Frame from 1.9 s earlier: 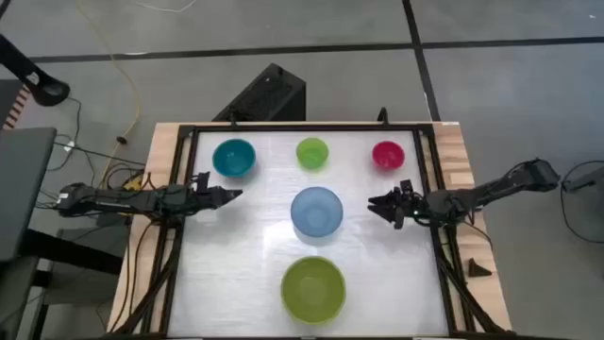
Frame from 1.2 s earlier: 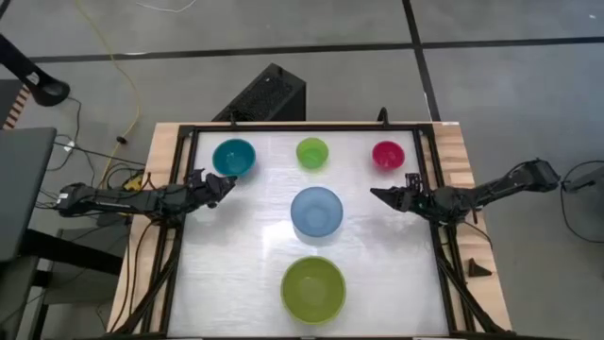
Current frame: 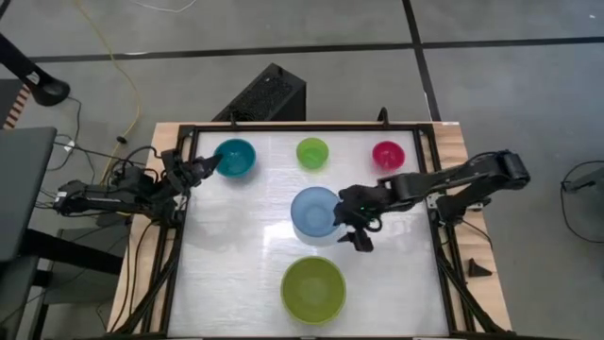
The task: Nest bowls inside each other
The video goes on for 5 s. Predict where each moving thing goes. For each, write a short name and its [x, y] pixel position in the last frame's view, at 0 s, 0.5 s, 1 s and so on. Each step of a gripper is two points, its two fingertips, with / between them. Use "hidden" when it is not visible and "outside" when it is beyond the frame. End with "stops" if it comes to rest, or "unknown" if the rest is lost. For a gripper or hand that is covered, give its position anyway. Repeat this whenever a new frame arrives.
large olive green bowl: [313, 290] [313, 290] [313, 290] [313, 290] [312, 283] [309, 264] [305, 253] stops
translucent blue bowl: [316, 212] [316, 212] [315, 236] [313, 260] [311, 273] [308, 263] [305, 252] stops
robot's left gripper: [222, 155]/[215, 160] [224, 157]/[215, 162] [224, 157]/[216, 162] [231, 164]/[227, 168] [230, 164]/[234, 171] [222, 156]/[235, 166] [227, 166]/[241, 176] [225, 164]/[237, 176] [229, 166]/[239, 177] [241, 170]/[242, 170] [242, 168]/[242, 168]
robot's right gripper: [337, 240]/[334, 225] [331, 236]/[328, 222] [321, 224]/[321, 223] [320, 265]/[320, 264] [321, 301]/[321, 301] [315, 290]/[314, 283] [303, 290]/[303, 275] [306, 255]/[308, 241] [335, 231]/[338, 217] [337, 227]/[341, 213] [340, 236]/[343, 221]

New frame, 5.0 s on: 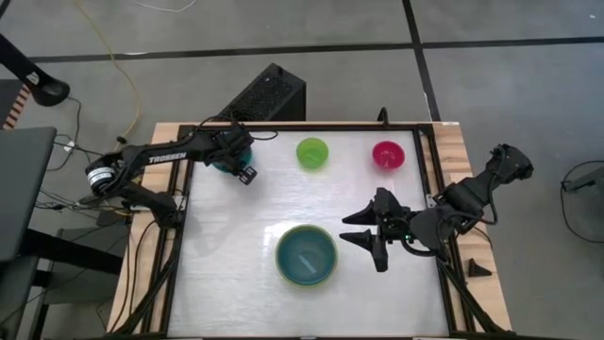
teal bowl: [231, 155] [230, 161] [241, 171] [241, 171] [252, 187] [276, 223] [300, 252] [308, 251] [307, 258] stops
robot's left gripper: [242, 168]/[242, 168] [239, 165]/[245, 171] [252, 175]/[261, 181] [250, 177]/[260, 185] [263, 194]/[264, 195] [283, 229]/[283, 229] [310, 276]/[310, 276] [311, 271]/[311, 272] [320, 263]/[322, 281] [327, 221]/[331, 242] [320, 171]/[323, 189]
robot's right gripper: [340, 236]/[343, 221] [341, 237]/[343, 222] [341, 237]/[343, 222] [343, 242]/[345, 227] [351, 251]/[352, 236] [354, 248]/[356, 232] [359, 250]/[361, 233] [383, 261]/[385, 244] [393, 261]/[394, 244] [380, 239]/[387, 226] [373, 199]/[383, 192]

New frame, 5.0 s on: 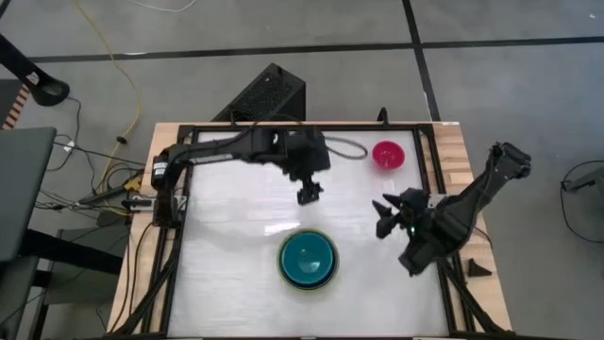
small lime green bowl: hidden [312, 153] [312, 153] [312, 153] [317, 157] [312, 186] [309, 217] [311, 241] [312, 251] stops
robot's left gripper: [320, 171]/[323, 189] [303, 158]/[307, 171] [293, 149]/[297, 162] [283, 150]/[288, 162] [280, 153]/[285, 164] [275, 147]/[281, 159] [272, 143]/[278, 154] [272, 145]/[279, 156] [275, 148]/[281, 159] [277, 152]/[283, 163] [277, 153]/[283, 164]
robot's right gripper: [373, 199]/[383, 192] [362, 189]/[371, 182] [323, 176]/[328, 168] [307, 167]/[313, 160] [315, 174]/[318, 170] [313, 184]/[313, 184] [308, 259]/[308, 259] [301, 276]/[303, 265] [326, 211]/[336, 198] [364, 175]/[376, 167] [376, 165]/[389, 159]

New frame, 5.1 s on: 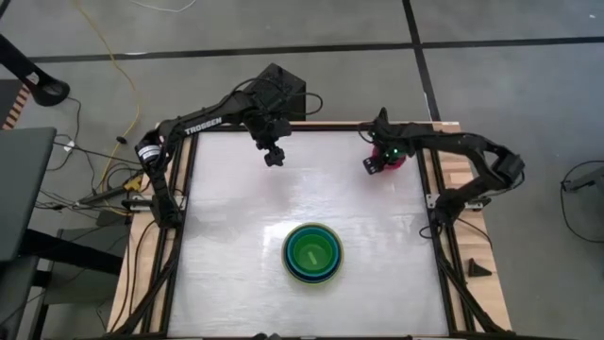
small pink bowl: [389, 155] [378, 166] [356, 191] [332, 220] [322, 238] [317, 248] [317, 245] stops
robot's left gripper: [277, 153]/[283, 165] [272, 184]/[275, 193] [262, 214]/[264, 222] [268, 206]/[269, 214] [253, 191]/[251, 201] [251, 196]/[250, 207] stops
robot's right gripper: [378, 167]/[390, 162] [368, 173]/[369, 173] [357, 189]/[358, 189] [334, 232]/[334, 231] [319, 258]/[320, 257] [321, 267]/[321, 266] [310, 263]/[315, 249] [310, 241]/[317, 224] [314, 254]/[317, 242] [303, 271]/[303, 271] [303, 269]/[303, 269]

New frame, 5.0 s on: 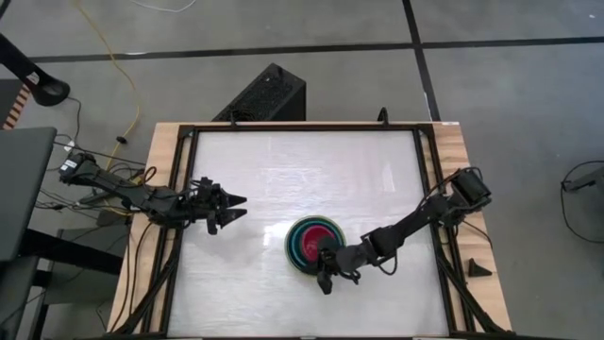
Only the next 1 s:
robot's right gripper: [303, 269]/[303, 269] [303, 262]/[304, 257] [354, 222]/[355, 217]

